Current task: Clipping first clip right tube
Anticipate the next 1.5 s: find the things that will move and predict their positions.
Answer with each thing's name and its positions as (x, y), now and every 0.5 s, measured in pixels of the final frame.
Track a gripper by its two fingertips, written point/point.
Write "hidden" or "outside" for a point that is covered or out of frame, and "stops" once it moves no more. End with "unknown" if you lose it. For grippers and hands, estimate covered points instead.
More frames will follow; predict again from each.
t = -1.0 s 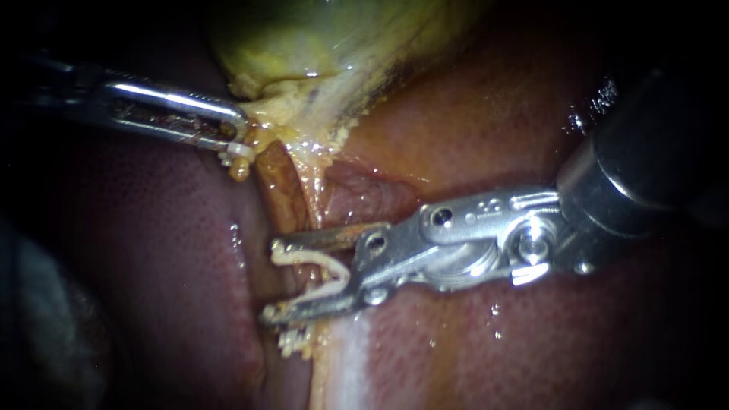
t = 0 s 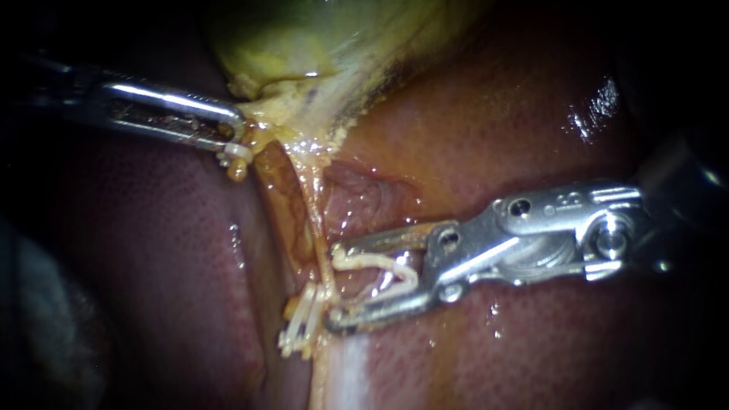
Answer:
white polymer clip: (376, 282) (363, 268) (320, 282) (295, 292)
thin orange tissue tube: (322, 260) (322, 260) (321, 257) (304, 259)
right gripper: (335, 253)/(329, 323) (331, 238)/(318, 302) (287, 255)/(278, 317) (259, 266)/(250, 326)

